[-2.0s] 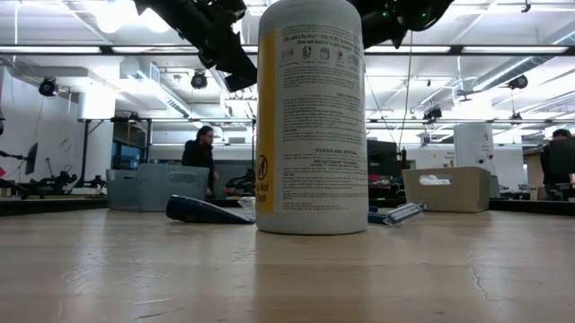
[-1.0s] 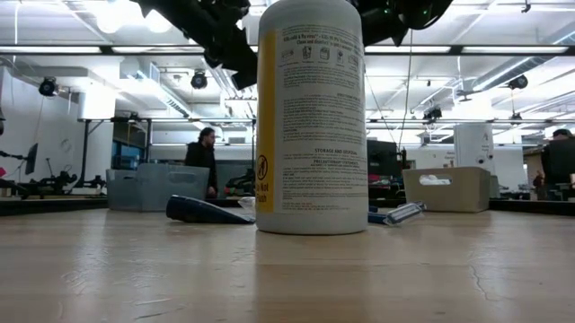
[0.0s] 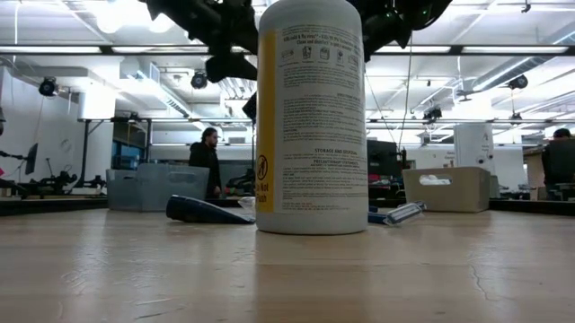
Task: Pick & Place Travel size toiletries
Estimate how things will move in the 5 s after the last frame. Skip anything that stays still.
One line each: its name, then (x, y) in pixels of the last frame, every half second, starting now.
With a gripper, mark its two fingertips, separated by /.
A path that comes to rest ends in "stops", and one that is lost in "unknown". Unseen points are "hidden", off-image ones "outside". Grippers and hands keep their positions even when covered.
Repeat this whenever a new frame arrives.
dark blue toiletry tube: (261, 93) (261, 89) (260, 87) (244, 84) (215, 86) (187, 97) (172, 127) (172, 150) (182, 161) (197, 165) (203, 169)
robot's left gripper: (264, 76)/(272, 56) (280, 70)/(285, 56) (278, 65)/(278, 63) (263, 61)/(263, 61) (219, 61)/(219, 61) (184, 65)/(184, 65) (173, 96)/(173, 96) (175, 122)/(175, 122) (184, 129)/(184, 128) (203, 133)/(203, 133) (214, 140)/(214, 140)
robot's right gripper: (289, 83)/(289, 83) (287, 79)/(287, 79) (287, 79)/(287, 79) (288, 73)/(288, 76) (293, 61)/(296, 73) stops

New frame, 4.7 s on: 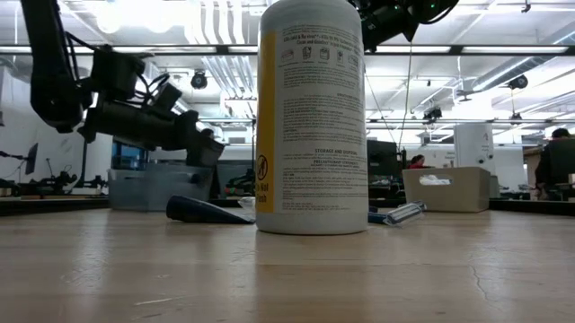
dark blue toiletry tube: (203, 165) (203, 172) (202, 178) (200, 180) (199, 180) (199, 180) (199, 180) (199, 180) hidden hidden hidden
robot's left gripper: (209, 137)/(209, 137) (214, 141)/(214, 141) (211, 147)/(214, 147) (210, 122)/(213, 120) (225, 108)/(227, 104) (223, 80)/(221, 73) (218, 101)/(216, 92) (211, 140)/(210, 130) (205, 184)/(205, 177) (209, 183)/(208, 176) (209, 184)/(208, 169)
robot's right gripper: (294, 66)/(296, 71) (294, 65)/(297, 72) (295, 68)/(297, 75) (295, 70)/(297, 73) (295, 69)/(297, 73) (300, 61)/(303, 70) (331, 73)/(334, 85) (335, 82)/(338, 90) stops

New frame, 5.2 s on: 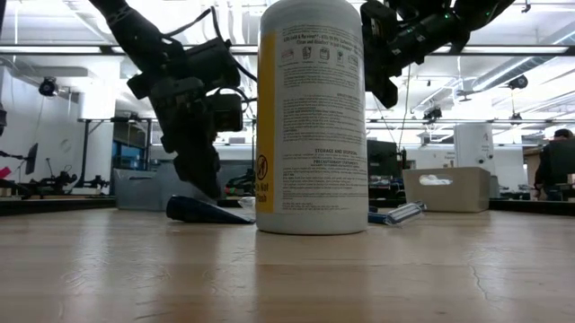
dark blue toiletry tube: (207, 211) (203, 208) (204, 210) (203, 205) (225, 148) (255, 90) (259, 48) (249, 22) (255, 20) stops
robot's left gripper: (215, 188)/(211, 170) (208, 201)/(196, 201) (208, 199)/(200, 199) (209, 194)/(207, 193) (230, 137)/(230, 138) (250, 85)/(253, 85) (268, 56)/(272, 54) (293, 48)/(297, 46) (302, 40)/(306, 38) stops
robot's right gripper: (335, 81)/(337, 89) (335, 80)/(338, 91) (335, 82)/(337, 89) (336, 84)/(337, 87) (330, 73)/(331, 77) (323, 53)/(327, 71) (318, 27)/(321, 47) (318, 24)/(320, 40) (320, 34)/(323, 44) (322, 39)/(322, 41) (322, 44)/(322, 44)

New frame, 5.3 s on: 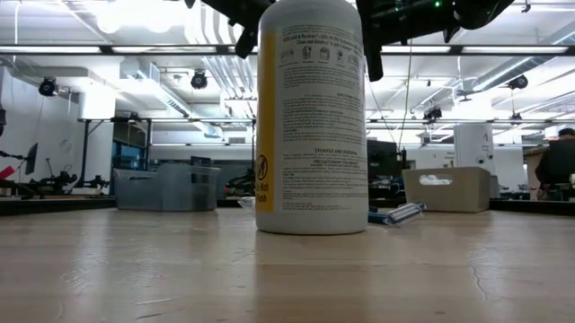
dark blue toiletry tube: (257, 27) (264, 39) (267, 41) (269, 43) (269, 44) (269, 46) (257, 44) (220, 82) (198, 111) (183, 135) (176, 146)
robot's left gripper: (301, 46)/(309, 40) (303, 49)/(310, 31) (303, 48)/(309, 31) (307, 35)/(308, 29) (309, 30)/(309, 28) (303, 37)/(303, 37) (278, 35)/(278, 35) (224, 60)/(224, 59) (193, 83)/(193, 83) (178, 103)/(178, 103) (169, 122)/(170, 122)
robot's right gripper: (322, 47)/(323, 48) (323, 56)/(323, 56) (322, 41)/(322, 42) (323, 39)/(323, 40) (323, 39)/(323, 40) (323, 38)/(322, 47) (322, 40)/(322, 56) stops

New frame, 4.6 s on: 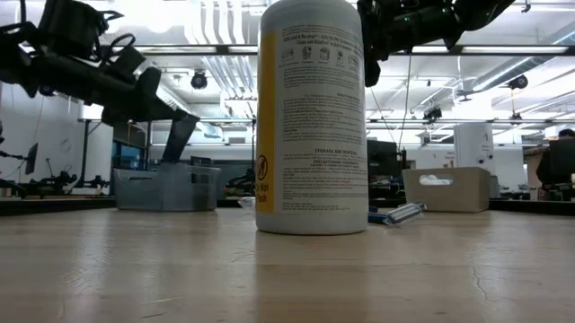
dark blue toiletry tube: (180, 139) (175, 148) (171, 156) (176, 162) (180, 167) (183, 173) (183, 178) (184, 184) (186, 192) (189, 199) (189, 199)
robot's left gripper: (176, 109)/(176, 109) (169, 123)/(169, 123) (166, 127)/(166, 127) (170, 132)/(170, 132) (178, 136)/(179, 135) (180, 144)/(181, 144) (180, 146)/(182, 145) (183, 144)/(185, 142) (183, 134)/(186, 132) (188, 120)/(190, 118) (209, 112)/(211, 110)

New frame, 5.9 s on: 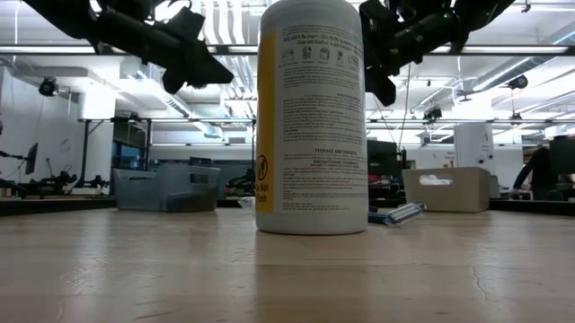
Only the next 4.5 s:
robot's left gripper: (228, 75)/(230, 72) (243, 56)/(245, 52) (245, 43)/(245, 38) (227, 16)/(225, 10) (180, 2)/outside (161, 27)/(156, 22) (161, 40)/(157, 36) (163, 46)/(160, 42) stops
robot's right gripper: (333, 77)/(336, 89) (349, 110)/(357, 119) (332, 148)/(342, 152) (331, 153)/(338, 155) (333, 161)/(344, 164) (332, 164)/(346, 168) (334, 170)/(348, 173) (333, 169)/(345, 172) (338, 178)/(352, 181) (338, 183)/(350, 185)

